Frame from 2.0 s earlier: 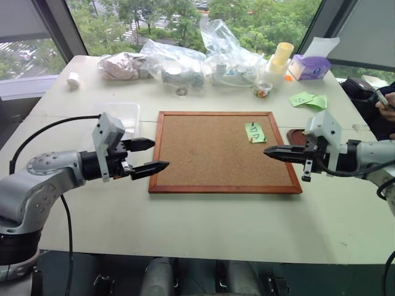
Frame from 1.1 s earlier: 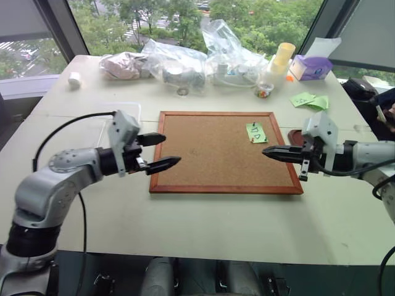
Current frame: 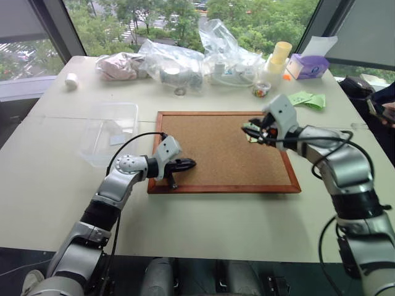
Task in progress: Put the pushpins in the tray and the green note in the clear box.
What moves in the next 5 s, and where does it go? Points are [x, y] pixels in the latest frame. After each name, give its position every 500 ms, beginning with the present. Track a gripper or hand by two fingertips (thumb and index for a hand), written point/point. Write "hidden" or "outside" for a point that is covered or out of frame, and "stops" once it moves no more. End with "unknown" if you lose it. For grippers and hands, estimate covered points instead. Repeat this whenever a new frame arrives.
black pushpin: hidden [249, 123] [248, 123] [247, 123] [245, 122] [251, 112] [246, 120] [288, 115] [299, 123] [299, 136] [295, 138]
smartphone: [380, 112] [378, 109] [378, 109] [375, 107] [373, 105] [376, 105] [379, 106] [379, 105] [380, 106] [379, 104] [377, 102]
left gripper: [194, 162]/[196, 164] [192, 162]/[194, 164] [191, 162]/[193, 165] [191, 163]/[193, 165] [189, 165]/[191, 168] [191, 170]/[193, 172] [195, 165]/[197, 168] [209, 145]/[210, 147] [212, 149]/[214, 152] stops
right gripper: [241, 128]/[249, 120] [246, 125]/[252, 120] [246, 126]/[251, 121] [245, 125]/[248, 122] [244, 123]/[246, 121] [250, 112]/[252, 110] [244, 120]/[246, 118] [287, 115]/[289, 113] [297, 123]/[299, 121] [297, 136]/[300, 134] [280, 134]/[287, 131]
human hand: [383, 105]/[380, 119] [380, 103]/[378, 116] [378, 104]/[375, 112] [378, 101]/[375, 110] [373, 101]/[374, 112] [376, 98]/[375, 115] [379, 99]/[377, 115] [379, 98]/[377, 114] [381, 99]/[379, 115] [380, 98]/[374, 107] [379, 96]/[372, 105]

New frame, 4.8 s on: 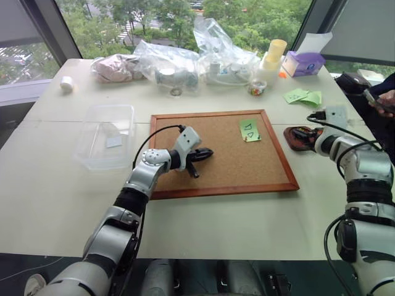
dark pushpin: [260, 137] [259, 138] [257, 139] [256, 140] [256, 139] [257, 139] [263, 130] [302, 123] [302, 128] [295, 133] hidden
right gripper: [291, 131]/[299, 127] [264, 139]/[270, 136] [250, 140]/[257, 138] [251, 139]/[257, 137] [253, 138]/[256, 136] [255, 138]/[257, 136] [261, 129]/[263, 128] [301, 123]/[303, 121] [300, 128]/[304, 126] [288, 128]/[294, 126] [263, 126]/[269, 124]
human hand: [379, 96]/[373, 106] [378, 96]/[371, 104] [379, 92]/[370, 103] [381, 94]/[375, 110] [385, 97]/[380, 114] stops

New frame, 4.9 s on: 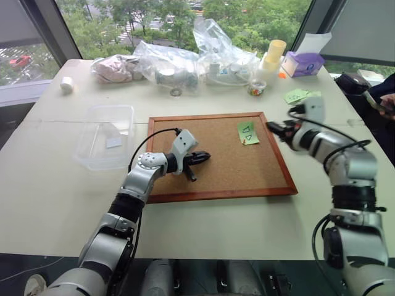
green note: [248, 133] [248, 133] [247, 133] [247, 133] [245, 123] [234, 129] [227, 128] [224, 128] [218, 134] [212, 137] [214, 135]
orange pushpin: [244, 142] [244, 142] [243, 142] [243, 142] [243, 131] [233, 138] [226, 139] [224, 138] [244, 130] [288, 125] [307, 136]
left gripper: [209, 154]/[210, 155] [209, 154]/[210, 156] [208, 154]/[210, 156] [208, 154]/[209, 156] [208, 155]/[210, 157] [206, 134]/[218, 138] [213, 127]/[225, 130] [220, 126]/[226, 128] [217, 128]/[219, 130] [212, 130]/[213, 132] [214, 128]/[216, 130]
right gripper: [266, 124]/[272, 122] [250, 134]/[256, 133] [238, 142]/[243, 141] [241, 142]/[243, 140] [241, 132]/[243, 130] [231, 138]/[233, 137] [224, 139]/[226, 137] [221, 138]/[224, 136] [242, 130]/[244, 128] [286, 125]/[288, 123] [305, 136]/[307, 134]

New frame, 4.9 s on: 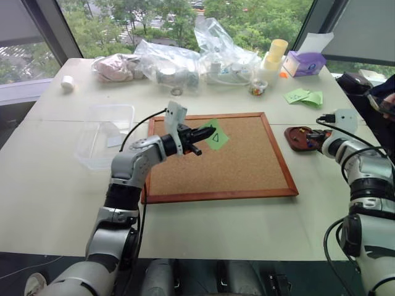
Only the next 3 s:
green note: [214, 134] [214, 137] [213, 139] [207, 134] [165, 110] [103, 123] [117, 146]
orange pushpin: [308, 136] [304, 136] [299, 136] [297, 136] hidden hidden hidden
left gripper: [214, 128]/[216, 129] [214, 130]/[216, 132] [214, 132]/[216, 134] [207, 127]/[209, 129] [163, 104]/[165, 106] [97, 113]/[103, 116] [99, 119]/[120, 125]
right gripper: [306, 136]/[308, 134] [302, 136]/[305, 133] [297, 136]/[302, 133] [282, 133]/[290, 127] [231, 139]/[246, 120] [220, 152]/[231, 128] [226, 155]/[238, 131]
human hand: [385, 100]/[383, 116] [384, 99]/[378, 111] [382, 98]/[373, 105] [383, 99]/[371, 103] [382, 100]/[371, 103] [377, 98]/[366, 102] [380, 99]/[369, 103]

